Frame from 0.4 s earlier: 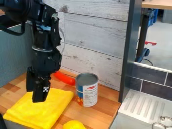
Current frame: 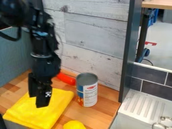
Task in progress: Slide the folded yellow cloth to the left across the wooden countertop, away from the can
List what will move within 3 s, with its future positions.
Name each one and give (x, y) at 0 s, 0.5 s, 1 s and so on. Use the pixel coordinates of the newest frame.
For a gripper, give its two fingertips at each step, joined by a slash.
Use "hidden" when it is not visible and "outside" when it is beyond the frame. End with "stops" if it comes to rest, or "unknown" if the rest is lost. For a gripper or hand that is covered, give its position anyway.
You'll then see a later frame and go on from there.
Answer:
folded yellow cloth: (38, 107) (38, 107) (38, 107) (38, 105) (35, 97) (23, 96) (16, 95)
black robot gripper: (33, 97)/(42, 107) (31, 102)/(42, 110) (29, 107)/(41, 113) (27, 109)/(40, 114) (25, 99)/(37, 104) (11, 97)/(23, 102) (3, 96)/(15, 102)

